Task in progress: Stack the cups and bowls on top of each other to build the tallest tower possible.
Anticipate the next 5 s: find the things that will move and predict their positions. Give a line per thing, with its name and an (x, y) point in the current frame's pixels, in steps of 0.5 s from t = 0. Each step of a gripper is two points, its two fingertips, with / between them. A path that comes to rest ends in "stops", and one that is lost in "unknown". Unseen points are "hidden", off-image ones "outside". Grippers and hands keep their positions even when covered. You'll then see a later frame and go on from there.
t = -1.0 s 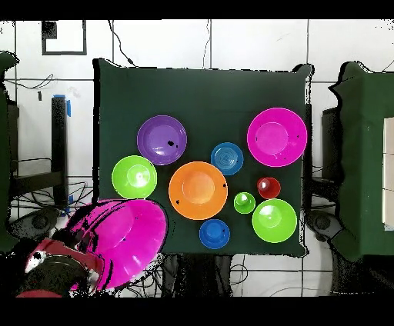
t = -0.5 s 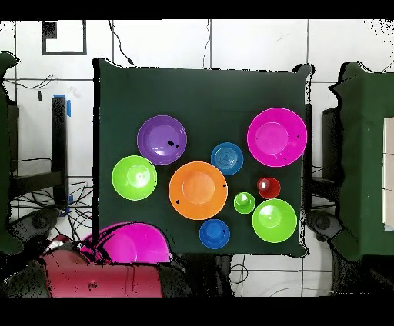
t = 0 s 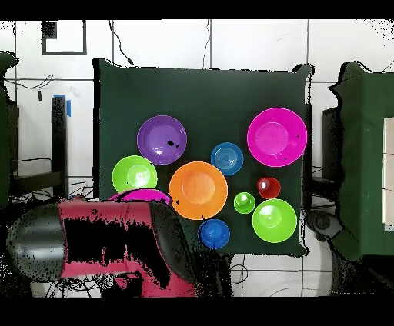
large pink bowl: (139, 226) (146, 209) (154, 196) (160, 192) (161, 193) (157, 201) (150, 213) (153, 213) (154, 210) (155, 206) (152, 205)
large orange bowl: (198, 191) (198, 191) (198, 191) (198, 191) (190, 191) (186, 192) (191, 194) (201, 188) stops
gripper: (112, 205)/(112, 205) (125, 188)/(125, 188) (135, 182)/(135, 182) (139, 180)/(139, 180) (135, 185)/(135, 185) (128, 199)/(128, 199) (121, 211)/(121, 211) (123, 213)/(123, 213) (125, 207)/(125, 207) (127, 200)/(127, 200) (124, 197)/(124, 197)

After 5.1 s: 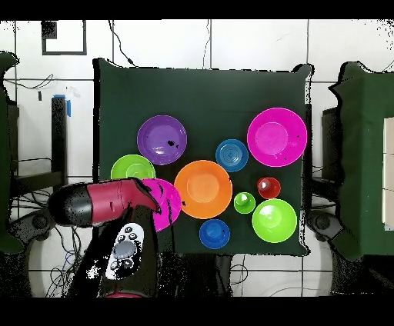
large pink bowl: (151, 205) (139, 210) (132, 210) (131, 207) (129, 202) (129, 191) (134, 184) (129, 179) (126, 177) stops
gripper: (122, 198)/(122, 198) (111, 199)/(111, 199) (104, 199)/(104, 199) (106, 190)/(106, 190) (111, 180)/(111, 180) (110, 170)/(110, 170) (112, 167)/(112, 167) (106, 162)/(106, 162) (102, 159)/(102, 159) (96, 155)/(106, 159) (98, 156)/(110, 160)

